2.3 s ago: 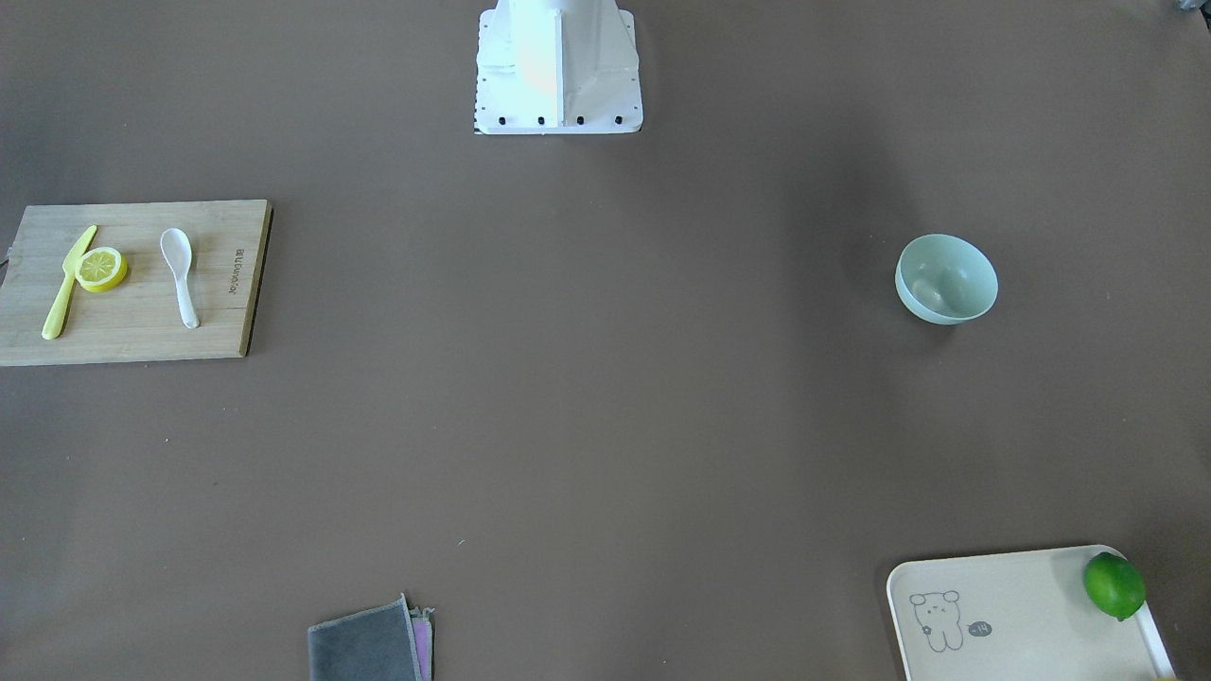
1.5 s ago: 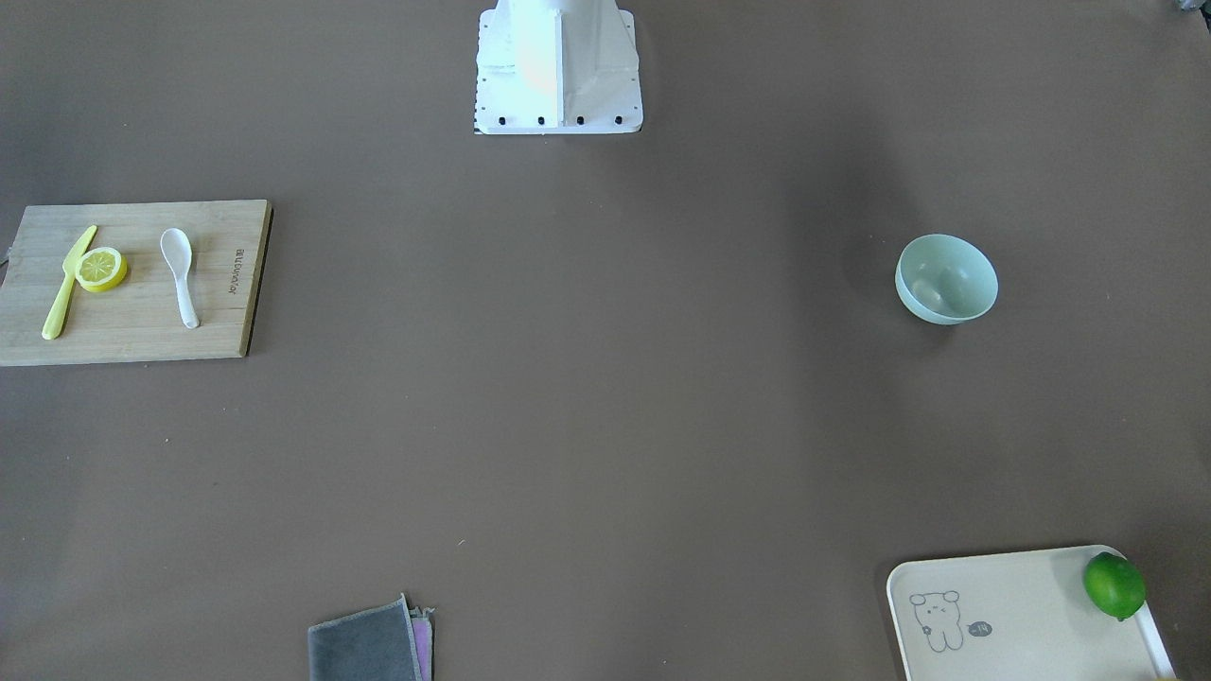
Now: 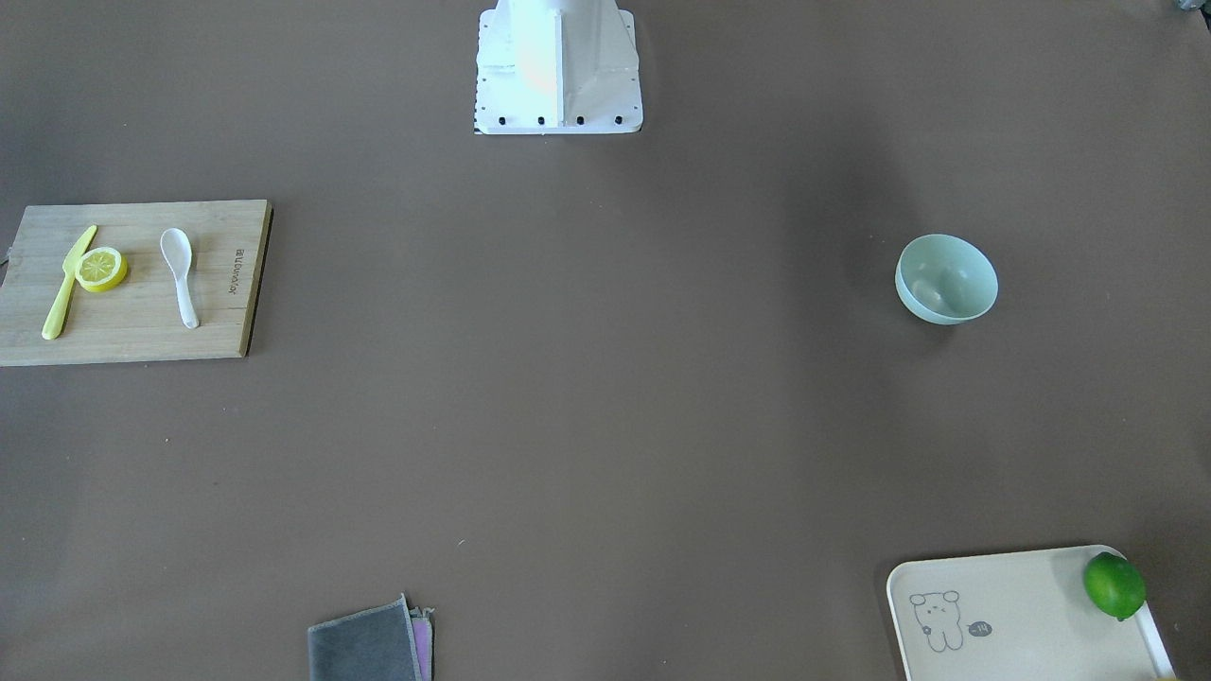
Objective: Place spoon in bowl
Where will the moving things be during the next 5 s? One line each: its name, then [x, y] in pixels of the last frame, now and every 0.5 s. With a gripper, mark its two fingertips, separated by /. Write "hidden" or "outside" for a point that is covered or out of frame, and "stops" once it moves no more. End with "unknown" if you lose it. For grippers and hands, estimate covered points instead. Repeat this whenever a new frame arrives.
pale green bowl: [946, 278] [946, 278] [946, 278] [946, 278] [946, 278] [914, 284] [822, 300] [731, 316] [624, 342] [596, 354] [589, 361]
robot's left gripper: outside outside [1161, 272]/[1100, 256] [1054, 306]/[999, 292] [1015, 308]/[962, 293] [969, 302]/[953, 296] [908, 293]/[905, 292] [772, 328]/[769, 327] [663, 348]/[660, 347] [637, 367]/[634, 367] [642, 365]/[627, 365]
robot's right gripper: outside outside outside outside outside outside outside outside [42, 294]/outside [106, 283]/[27, 308] [148, 275]/[73, 300]

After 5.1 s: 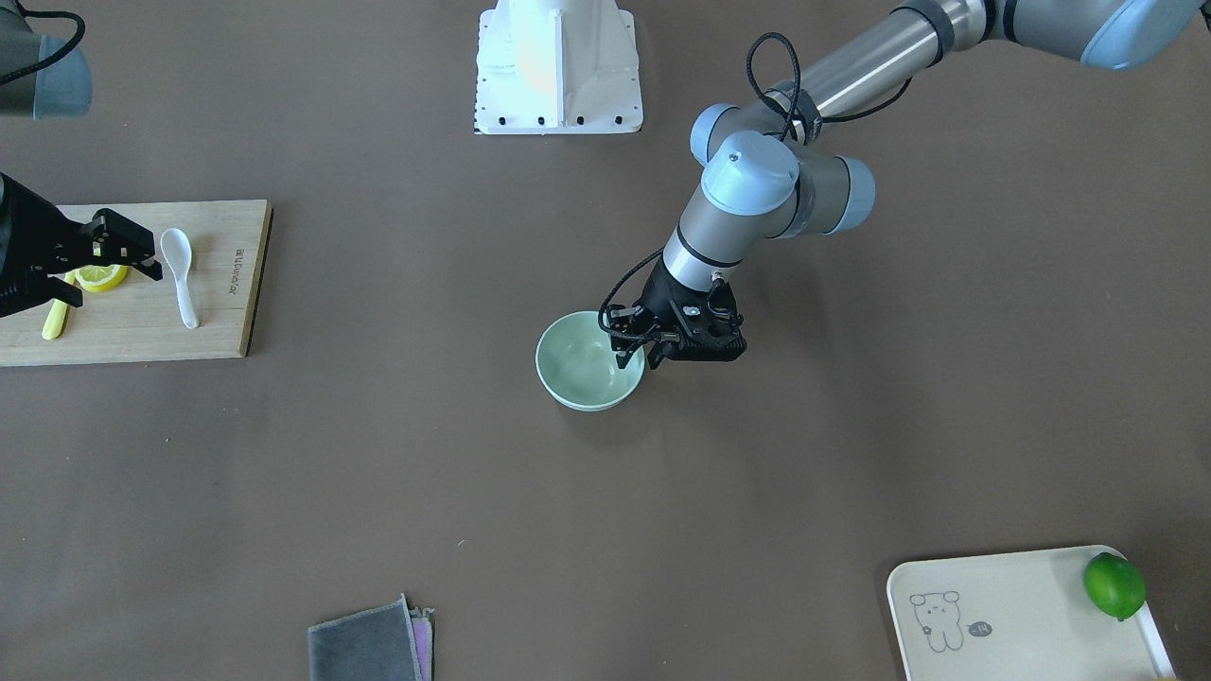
white spoon: [180, 272] [180, 272] [180, 272] [180, 272] [180, 272] [180, 272] [202, 277] [290, 294] [377, 311] [468, 332] [571, 367]
robot's left gripper: [645, 365]/[623, 364] [703, 369]/[637, 362] [779, 386]/[705, 362] [804, 387]/[730, 364] [814, 392]/[739, 370] [820, 392]/[746, 372] [822, 392]/[748, 372] [909, 413]/[828, 394] [1100, 407]/[1008, 390] [1183, 387]/[1091, 373] [1189, 378]/[1099, 365]
robot's right gripper: [152, 275]/[77, 299] [169, 269]/[96, 293] [187, 277]/[117, 301] [198, 297]/[132, 321] [212, 291]/[147, 313] [206, 293]/[157, 309] [196, 295]/[184, 300] [228, 286]/[215, 291] [337, 313]/[321, 318] [483, 358]/[467, 361] [592, 399]/[578, 401]

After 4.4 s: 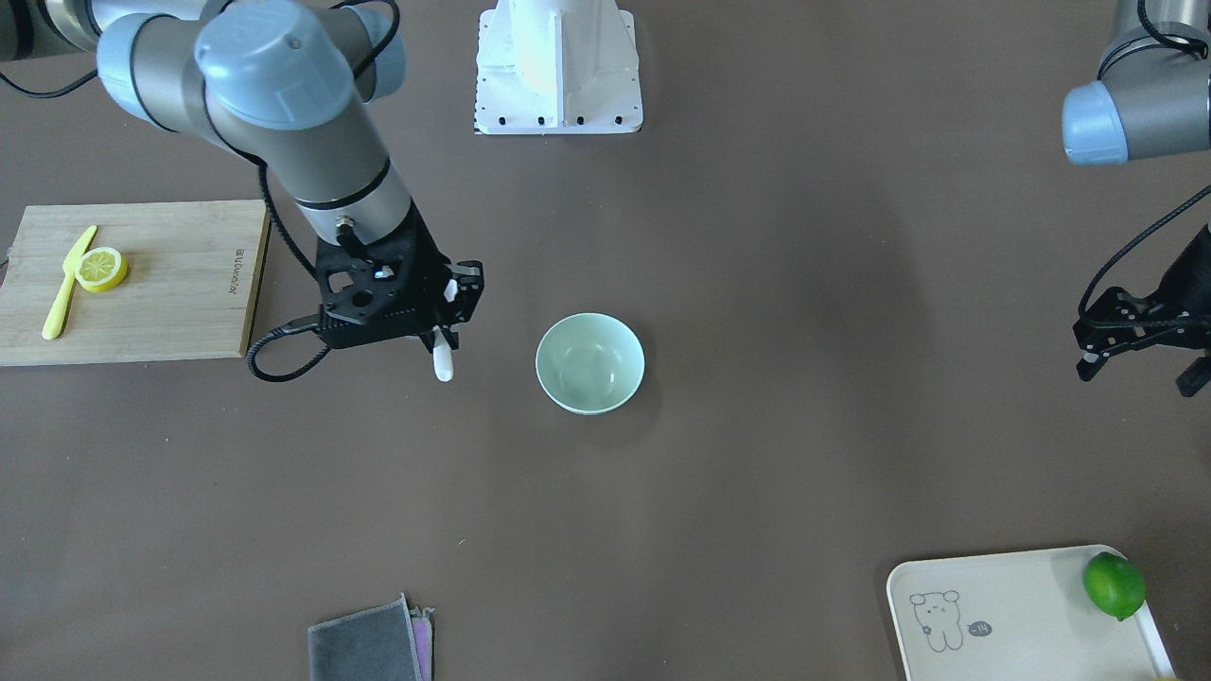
white spoon: [443, 323] [545, 358] [586, 371] [591, 371] [591, 378] stops
robot's left gripper: [1177, 390]/[1084, 376] [1189, 379]/[1098, 367] [1190, 375]/[1100, 364] [1188, 376]/[1099, 364] [1186, 376]/[1097, 364] [1208, 371]/[1117, 359] outside outside outside outside outside
robot's right gripper: [445, 346]/[429, 349] [578, 399]/[563, 402] [608, 387]/[594, 390] [606, 391]/[592, 394] [612, 393]/[569, 400] [514, 348]/[428, 363] [183, 328]/[89, 343] outside outside outside outside

